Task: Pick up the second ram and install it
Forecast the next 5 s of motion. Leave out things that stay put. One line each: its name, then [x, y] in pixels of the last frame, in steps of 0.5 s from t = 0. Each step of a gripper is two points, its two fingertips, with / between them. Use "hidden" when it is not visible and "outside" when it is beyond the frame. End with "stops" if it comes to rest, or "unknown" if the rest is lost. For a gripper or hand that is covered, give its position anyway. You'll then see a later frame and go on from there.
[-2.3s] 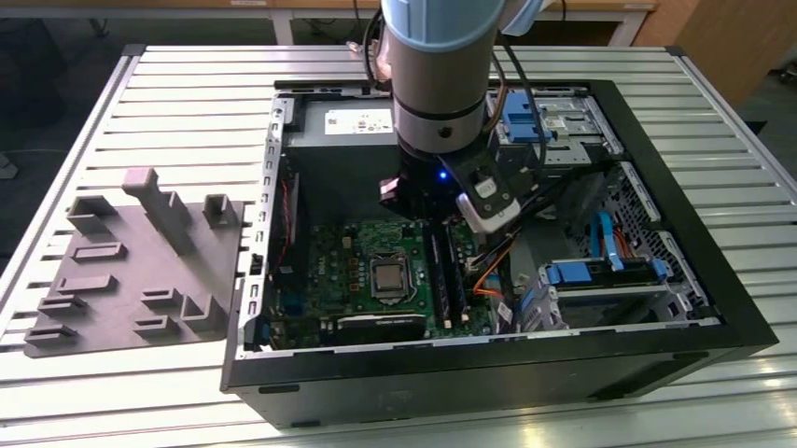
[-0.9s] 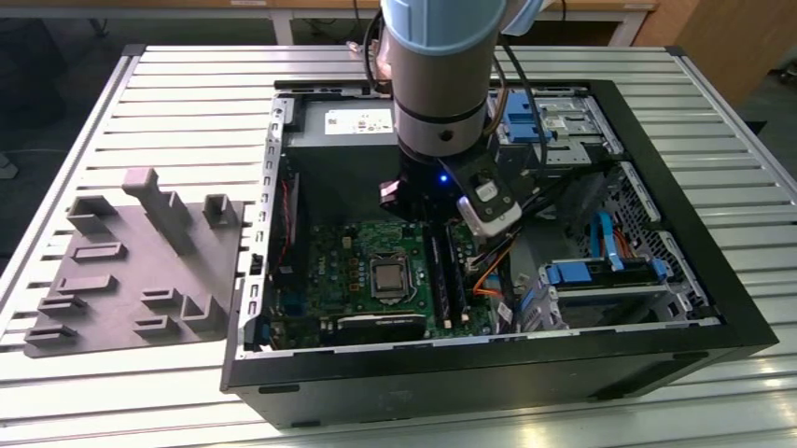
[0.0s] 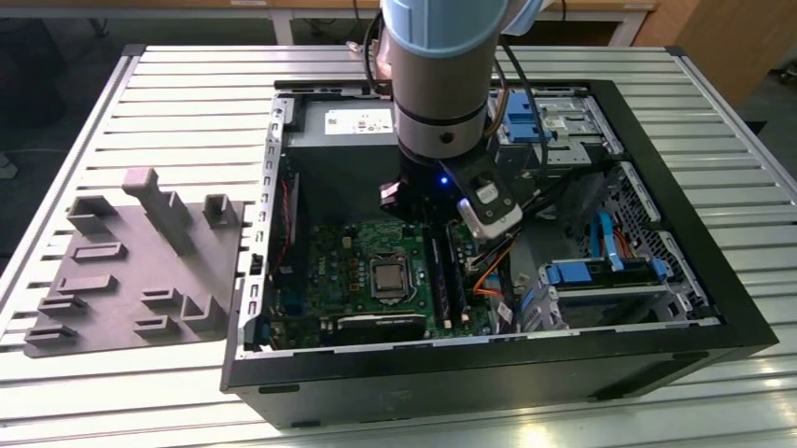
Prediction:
gripper: [438, 236]/[438, 236] [439, 241]/[439, 241] [440, 247]/[440, 247] [441, 249]/[440, 249] [441, 250]/[440, 250] [441, 252]/[441, 252] [441, 253]/[441, 253] [442, 255]/[441, 255] stops

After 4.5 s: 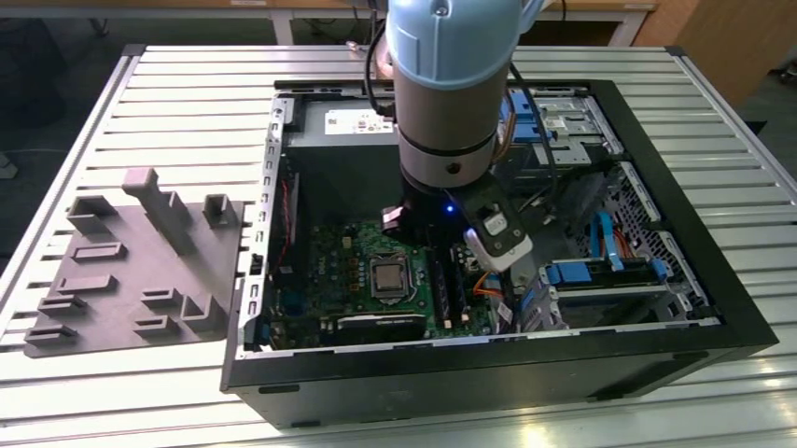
gripper: [442, 258]/[442, 258] [443, 260]/[442, 260] [443, 262]/[443, 262] [444, 266]/[443, 266] [444, 268]/[444, 268] [444, 270]/[444, 270] [445, 272]/[444, 272] [445, 274]/[444, 274] [445, 276]/[445, 276] stops

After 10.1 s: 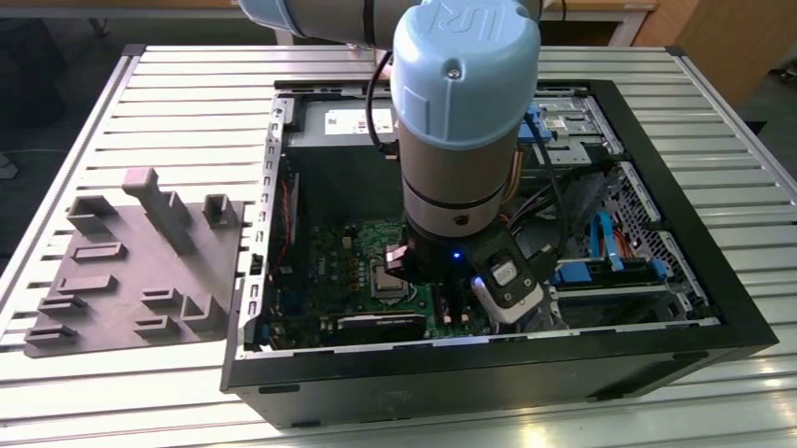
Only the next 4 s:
gripper: [447, 293]/[446, 293] [447, 292]/[446, 292] [448, 288]/[447, 288] [449, 284]/[448, 284] [450, 282]/[449, 282] [449, 280]/[449, 280] [448, 273]/[447, 273] [447, 266]/[446, 266] [446, 263]/[446, 263]

